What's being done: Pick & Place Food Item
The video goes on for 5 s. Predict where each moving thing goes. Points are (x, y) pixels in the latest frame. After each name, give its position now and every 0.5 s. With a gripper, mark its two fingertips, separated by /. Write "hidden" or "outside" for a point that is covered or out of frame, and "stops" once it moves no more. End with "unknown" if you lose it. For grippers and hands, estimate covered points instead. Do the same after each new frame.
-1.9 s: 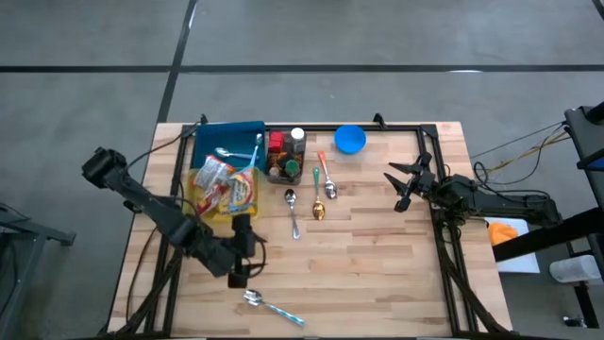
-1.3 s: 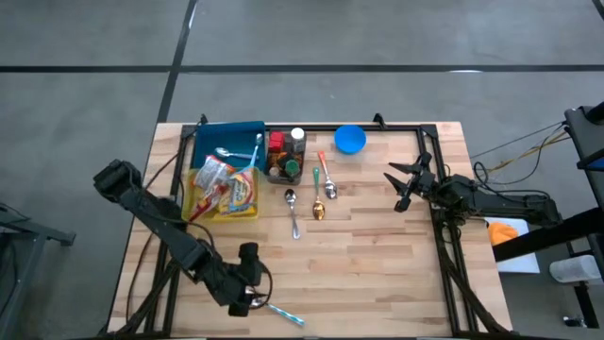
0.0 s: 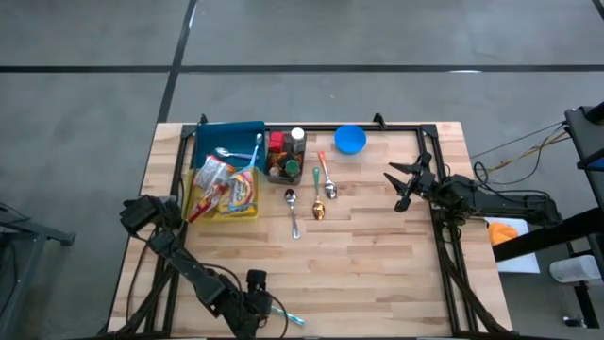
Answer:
spoon with blue striped handle: (274, 308) (274, 308) (275, 303) (276, 298) (277, 274) (275, 237) (266, 190) (254, 156) (246, 143) (240, 136) (238, 139)
robot's left gripper: (271, 296)/(267, 317) (270, 300)/(268, 312) (270, 299)/(270, 301) (271, 299)/(271, 300) (272, 285)/(272, 286) (274, 232)/(274, 233) (261, 187)/(261, 188) (251, 160)/(251, 160) (235, 135)/(236, 135) (236, 136)/(236, 136) (233, 144)/(233, 145)

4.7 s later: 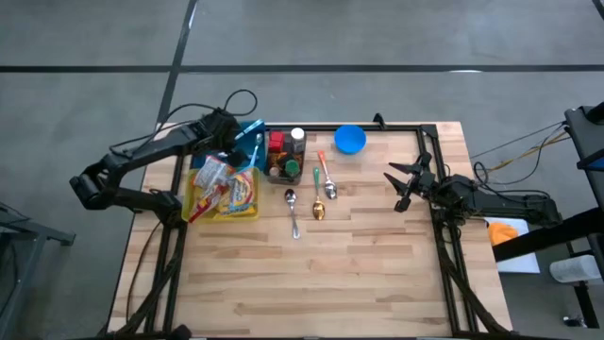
robot's left gripper: (235, 140)/(235, 140) (234, 146)/(234, 147) (234, 149)/(235, 149) (233, 146)/(237, 152) (232, 136)/(238, 142) (238, 144)/(246, 146) (257, 168)/(265, 170) (275, 195)/(283, 196) (290, 204)/(298, 204) stops

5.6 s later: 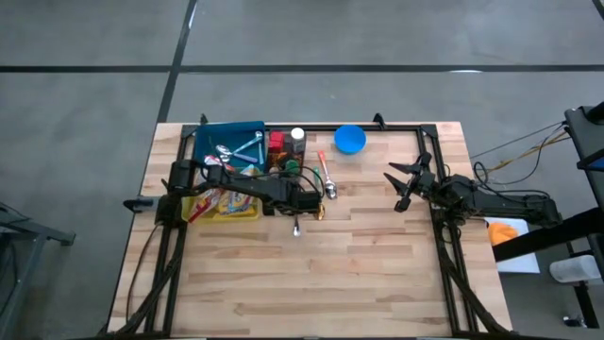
plain silver spoon: (295, 211) (296, 207) (297, 193) (276, 164) (256, 145) (247, 143) (245, 145) (245, 148) stops
robot's left gripper: (296, 206)/(296, 206) (296, 205)/(297, 205) (298, 192)/(299, 192) (280, 156)/(280, 156) (255, 135)/(256, 135) (242, 133)/(243, 133) (242, 136)/(242, 137) (242, 141)/(244, 142) (240, 139)/(246, 143) (240, 137)/(247, 141) (251, 142)/(258, 143)

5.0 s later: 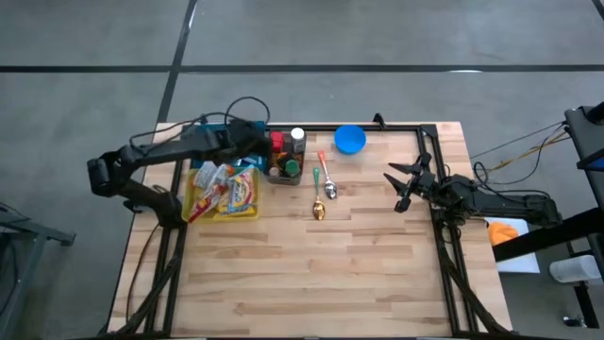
spoon with orange handle: (327, 176) (327, 176) (327, 176) (327, 176) (327, 176) (327, 176) (327, 176) (327, 176) (327, 176) (332, 166) (341, 158)
robot's left gripper: (250, 141)/(257, 142) (274, 163)/(281, 163) (305, 180)/(313, 181) (314, 188)/(322, 189) (317, 194)/(324, 195) (317, 191)/(325, 193) (316, 192)/(323, 193) (320, 193)/(321, 193) (320, 193)/(320, 193) (322, 188)/(322, 188) (321, 185)/(322, 185)

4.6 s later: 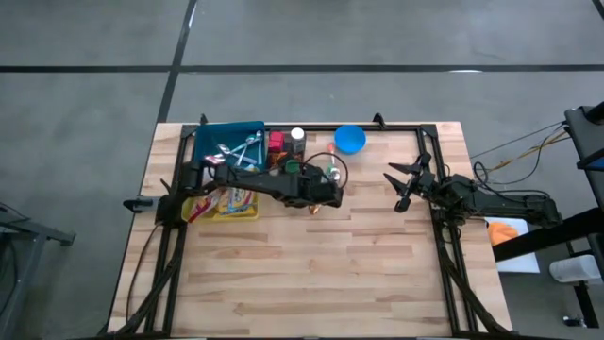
gold spoon with green handle: (323, 188) (322, 187) (310, 177) (279, 153) (255, 138) (245, 138) (240, 141) stops
spoon with orange handle: (333, 163) (343, 157) stops
robot's left gripper: (321, 187)/(322, 187) (322, 185)/(322, 185) (316, 179)/(316, 179) (277, 152)/(278, 152) (253, 138)/(253, 138) (239, 138)/(239, 138) (235, 140)/(235, 141) (234, 138)/(236, 140) (232, 137)/(238, 142) (235, 133)/(242, 137) (248, 136)/(255, 140)

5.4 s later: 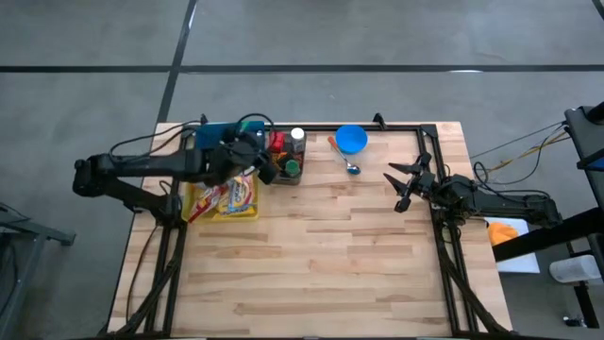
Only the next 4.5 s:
robot's left gripper: (266, 138)/(272, 145) (272, 141)/(278, 148) (267, 147)/(270, 155) (267, 146)/(270, 154) (267, 149)/(270, 157) (267, 150)/(270, 158) (267, 155)/(269, 163) (265, 158)/(268, 166) stops
robot's right gripper: (384, 173)/(388, 165) (384, 173)/(388, 165) (384, 173)/(388, 165) (384, 173)/(388, 165) (384, 173)/(388, 165) (384, 173)/(388, 165) (384, 173)/(388, 165) (385, 172)/(388, 164) (376, 182)/(379, 173) (364, 183)/(366, 174)

